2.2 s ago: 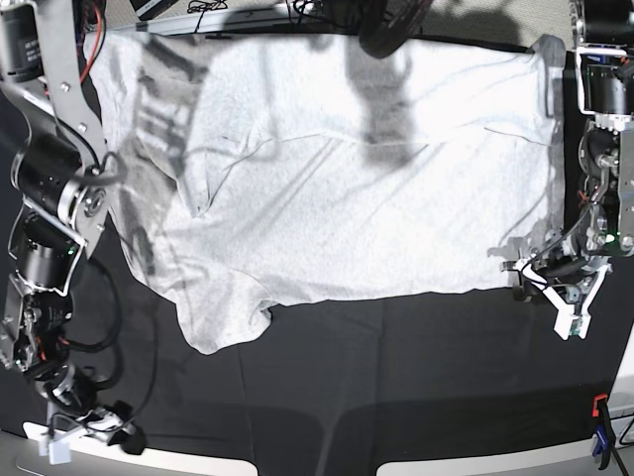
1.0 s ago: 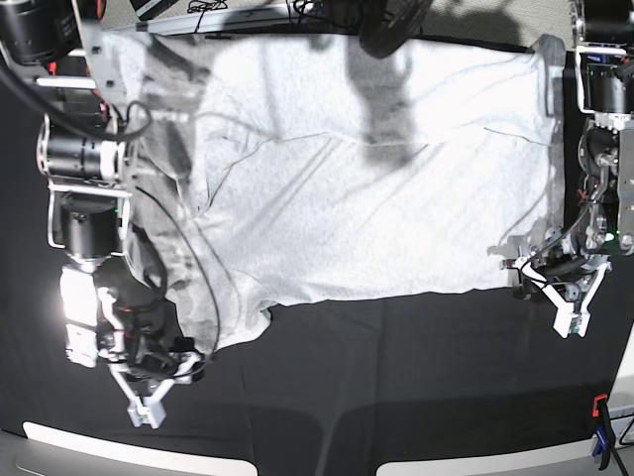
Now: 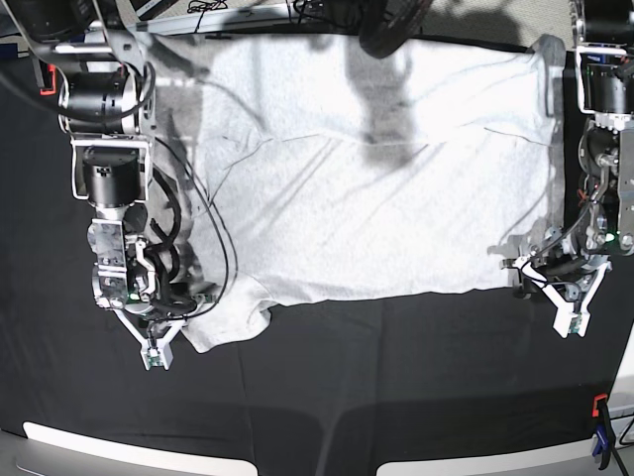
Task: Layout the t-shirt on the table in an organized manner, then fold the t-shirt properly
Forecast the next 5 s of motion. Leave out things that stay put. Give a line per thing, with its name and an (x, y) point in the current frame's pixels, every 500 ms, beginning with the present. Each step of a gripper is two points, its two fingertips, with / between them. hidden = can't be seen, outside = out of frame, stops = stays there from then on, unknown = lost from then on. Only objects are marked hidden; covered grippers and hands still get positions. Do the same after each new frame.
light grey t-shirt: (325, 173) (325, 173) (325, 173) (326, 173) (326, 196) (327, 224) (324, 222) (324, 195) (322, 184) (319, 179) (316, 174)
robot's left gripper: (544, 293)/(523, 292) (563, 283)/(543, 285) (551, 277)/(535, 281) (556, 271)/(552, 272) (556, 310)/(555, 310) (558, 339)/(557, 339) (547, 322)/(547, 322) (565, 288)/(564, 288) (571, 209)/(570, 209) (567, 187)/(567, 187) (581, 169)/(549, 162)
robot's right gripper: (188, 321)/(183, 322) (189, 321)/(188, 321) (191, 317)/(190, 317) (191, 317)/(190, 317) (179, 345)/(179, 345) (165, 403)/(165, 403) (184, 387)/(183, 387) (125, 308)/(125, 309) (96, 237)/(95, 237) (102, 209)/(102, 209) (118, 186)/(89, 193)

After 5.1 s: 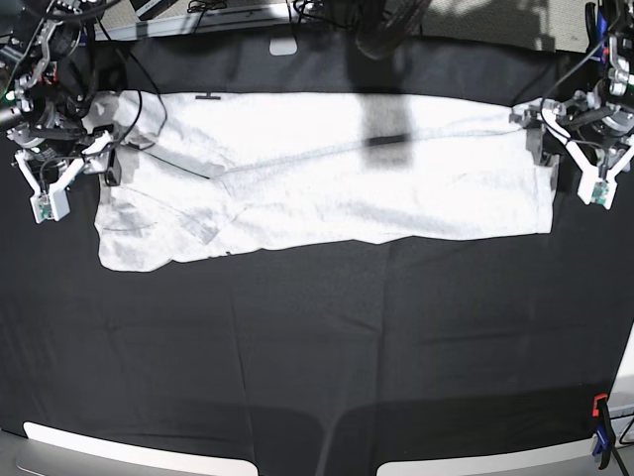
light grey t-shirt: (315, 173) (315, 173) (315, 173) (315, 174) (315, 175) (304, 174) (268, 173) stops
robot's left gripper: (581, 173)/(550, 165) (597, 181)/(575, 186) (566, 148)/(553, 155) (536, 146)/(528, 148) (567, 179)/(565, 179) (475, 225)/(472, 225) (317, 204)/(313, 202) (302, 204)/(282, 192) (302, 184)/(283, 171) stops
robot's right gripper: (119, 188)/(89, 194) (115, 220)/(81, 232) (120, 220)/(85, 233) (120, 220)/(85, 233) (120, 220)/(85, 233) (119, 249)/(79, 267) (112, 246)/(72, 263) (123, 246)/(83, 265) (83, 239)/(52, 242) (113, 184)/(95, 177) (155, 180)/(138, 175)

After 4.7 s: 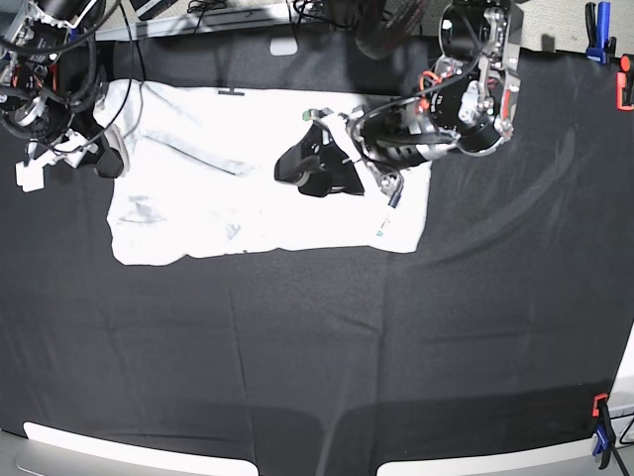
light grey t-shirt: (266, 172) (266, 172) (240, 178) (182, 190) (232, 193) (247, 189) (251, 189) (252, 188) (255, 191) (260, 195) (263, 196)
robot's left gripper: (302, 185)/(283, 172) (302, 185)/(283, 172) (302, 184)/(283, 172) (302, 184)/(283, 172) (302, 184)/(283, 171) (329, 159)/(310, 146) (430, 178)/(409, 166) (429, 188)/(407, 176) stops
robot's right gripper: (118, 179)/(102, 172) (172, 180)/(155, 177) (111, 202)/(109, 201) (85, 219)/(83, 219) (228, 226)/(225, 228) (311, 215)/(283, 231) (307, 248)/(277, 266) (206, 203)/(176, 215) (299, 298)/(272, 312) (219, 260)/(189, 271) (262, 171)/(234, 182)

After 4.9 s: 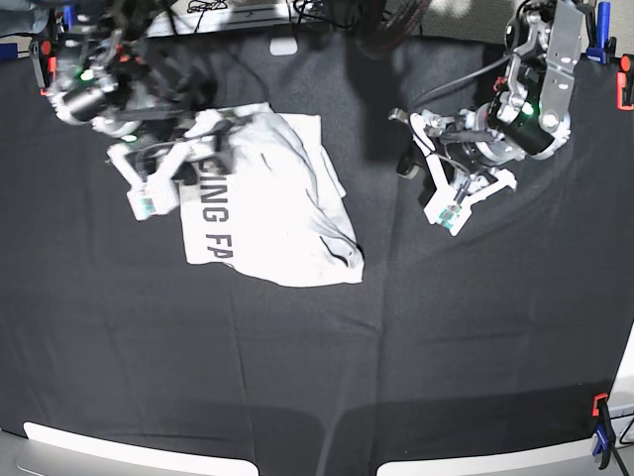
robot's left gripper: (429, 187)/(408, 175) (430, 187)/(408, 175) (430, 187)/(408, 176) (429, 191)/(407, 179) (426, 203)/(404, 191) (340, 207)/(317, 197) (248, 133)/(229, 113) (281, 154)/(262, 137) (303, 151)/(285, 136) (310, 182)/(295, 164) (359, 215)/(345, 197)
robot's right gripper: (235, 176)/(206, 186) (350, 161)/(322, 181) (207, 188)/(175, 194) (348, 132)/(322, 149) (258, 248)/(227, 260) (183, 319)/(155, 323) (189, 341)/(163, 343) (222, 276)/(200, 280) (225, 251)/(203, 256) (209, 233)/(188, 237) (209, 193)/(188, 200)

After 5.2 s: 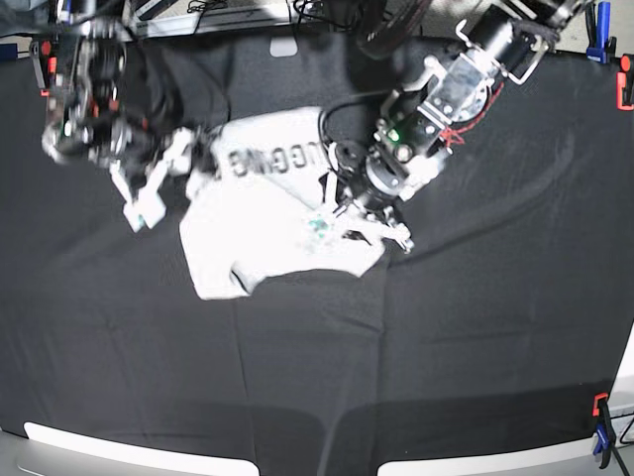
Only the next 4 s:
robot's left gripper: (371, 223)/(358, 205) (381, 227)/(367, 209) (404, 223)/(389, 206) (338, 238)/(318, 220) (416, 186)/(391, 174) (492, 68)/(468, 57) outside outside outside
robot's right gripper: (216, 165)/(195, 174) (216, 116)/(193, 129) (197, 115)/(173, 127) (198, 114)/(174, 127) (201, 36)/(175, 54) outside outside outside outside

